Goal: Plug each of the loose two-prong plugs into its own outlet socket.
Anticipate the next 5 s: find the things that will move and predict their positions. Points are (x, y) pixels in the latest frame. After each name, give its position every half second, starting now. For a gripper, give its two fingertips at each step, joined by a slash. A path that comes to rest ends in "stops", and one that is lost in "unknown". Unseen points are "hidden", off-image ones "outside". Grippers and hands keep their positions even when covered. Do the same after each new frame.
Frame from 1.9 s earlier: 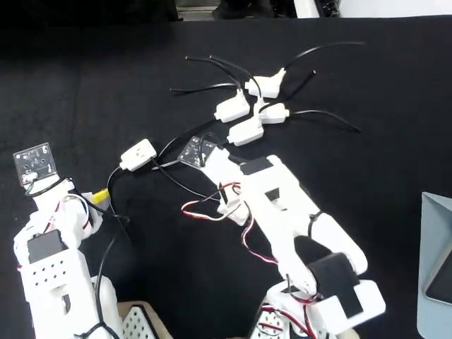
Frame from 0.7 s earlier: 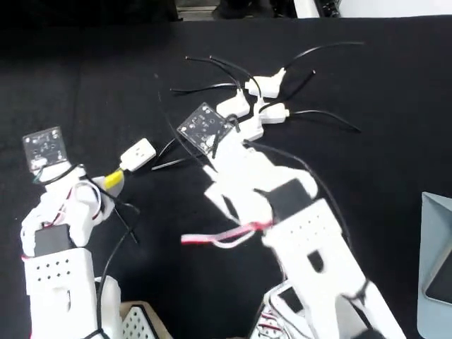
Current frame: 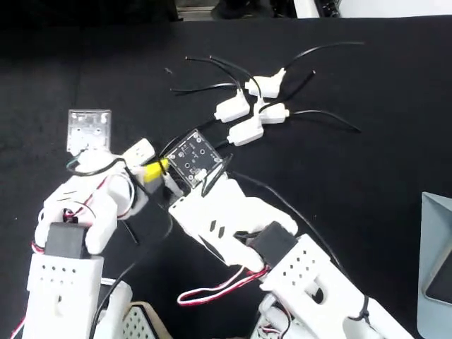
white outlet socket with black cord: (138, 155) (138, 155) (138, 155) (138, 155) (139, 154) (146, 167) (151, 188) (149, 192) (152, 199) (157, 206) (161, 214)
white two-prong plug with black cord: (174, 186) (182, 189) (191, 177) (193, 179) (196, 178) (204, 175) (213, 173) (217, 172) stops
left gripper: (169, 161)/(137, 155) (180, 171)/(150, 168) (155, 175)/(124, 171) (153, 165)/(129, 158) (152, 158)/(133, 148) (157, 168)/(141, 159) (162, 185)/(144, 178) (156, 179)/(138, 175) (162, 188)/(143, 183) (170, 201)/(151, 194) (179, 215)/(160, 206)
right gripper: (172, 194)/(180, 186) (178, 194)/(186, 186) (187, 184)/(196, 176) (189, 185)/(198, 177) (191, 184)/(200, 177) (198, 181)/(208, 174) (208, 179)/(218, 172) (212, 178)/(222, 171) stops

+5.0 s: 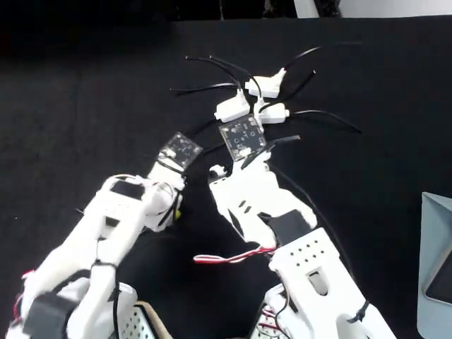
white two-prong plug with black cord: (220, 171) (198, 177) (177, 183) (168, 185) (166, 185) (165, 185) hidden hidden hidden hidden hidden
left gripper: (179, 215)/(160, 206) (160, 209)/(139, 205) (142, 203)/(118, 204) (135, 201)/(109, 203) stops
right gripper: (214, 177)/(224, 170) (194, 183)/(203, 176) (173, 189)/(182, 181) (165, 191)/(173, 183) (163, 191)/(171, 182) (163, 192)/(172, 184) (166, 196)/(175, 187) stops

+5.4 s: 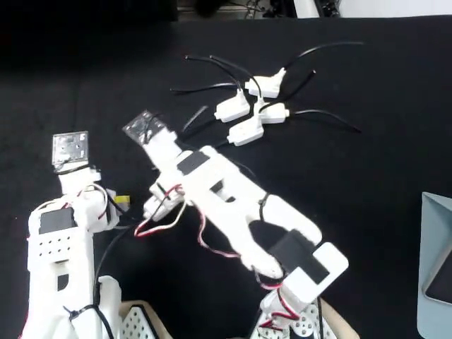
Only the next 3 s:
white outlet socket with black cord: (158, 206) (206, 156) (217, 150) stops
left gripper: (130, 199)/(105, 203) (126, 196)/(100, 200) (104, 185)/(78, 192) (85, 182)/(64, 189) (108, 199)/(97, 199) (109, 206)/(100, 206) (110, 213)/(103, 213)
right gripper: (167, 195)/(176, 186) (215, 149)/(226, 140) (226, 154)/(241, 145) (235, 179)/(251, 171) (249, 202)/(263, 198) (252, 215)/(264, 212) (256, 228)/(265, 225)

